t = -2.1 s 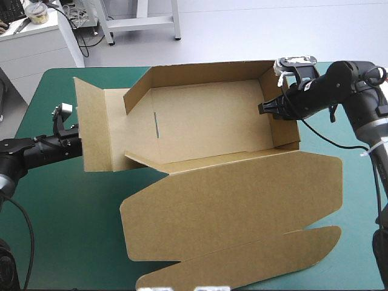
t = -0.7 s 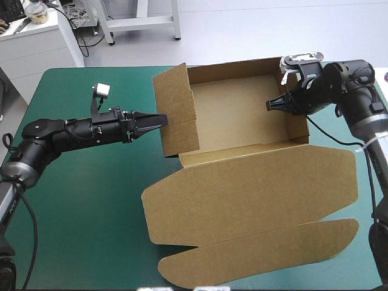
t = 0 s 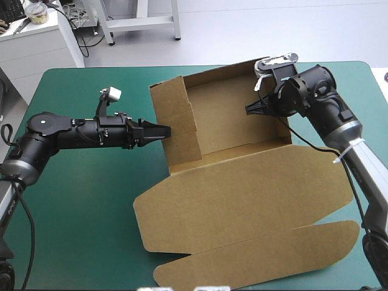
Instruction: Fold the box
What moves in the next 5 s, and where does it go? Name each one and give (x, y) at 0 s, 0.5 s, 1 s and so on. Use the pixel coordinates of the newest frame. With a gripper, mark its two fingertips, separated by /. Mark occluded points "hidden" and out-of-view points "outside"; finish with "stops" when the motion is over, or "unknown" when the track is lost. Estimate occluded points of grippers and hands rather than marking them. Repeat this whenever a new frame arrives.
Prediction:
brown cardboard box: (238, 176) (222, 176) (214, 175) (214, 171) (212, 168) (214, 187) (212, 193) stops
left gripper: (170, 129)/(170, 134) (165, 125)/(166, 130) (154, 119)/(156, 124) (148, 117)/(152, 121) (142, 115)/(146, 118) (150, 127)/(156, 128) (152, 130)/(158, 131) (151, 126)/(158, 127) (147, 115)/(155, 117) (144, 104)/(153, 106) (113, 92)/(130, 103)
right gripper: (267, 107)/(272, 106) (255, 107)/(260, 106) (247, 105)/(253, 104) (247, 102)/(253, 101) (255, 104)/(260, 103) (254, 116)/(260, 116) (252, 122)/(258, 121) (249, 119)/(260, 119) (246, 109)/(266, 109) (243, 99)/(273, 99) (244, 104)/(275, 102)

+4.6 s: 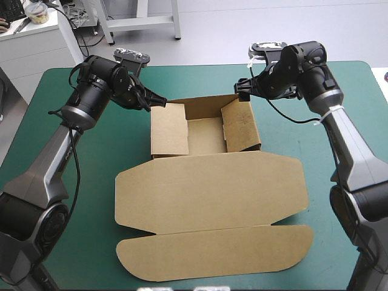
brown cardboard box: (211, 191) (211, 191) (211, 191) (211, 191) (208, 193) (271, 158) (337, 151) (341, 156) (344, 160) stops
left gripper: (143, 103)/(153, 105) (108, 91)/(126, 102) (80, 107)/(101, 128) (60, 163)/(78, 196) (45, 206)/(60, 247) (44, 203)/(60, 244) (44, 202)/(61, 244) (44, 202)/(61, 244) (44, 203)/(60, 244) (42, 203)/(60, 244) (37, 210)/(55, 256)
right gripper: (242, 98)/(273, 98) (244, 104)/(275, 102) (244, 112)/(272, 109) (240, 122)/(262, 119) (242, 128)/(249, 126) (300, 96)/(306, 95) outside outside outside (366, 79)/(386, 74) (323, 143)/(338, 125)

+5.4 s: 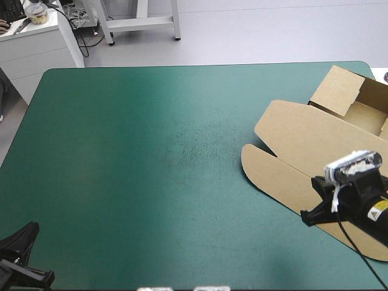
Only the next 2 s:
left gripper: (37, 223)/(53, 275) (41, 231)/(58, 282) (44, 233)/(60, 282) (47, 234)/(63, 282) (47, 233)/(64, 281)
right gripper: (302, 215)/(313, 179) (310, 260)/(323, 209) (312, 275)/(327, 220) (310, 272)/(327, 223) (310, 271)/(327, 223)

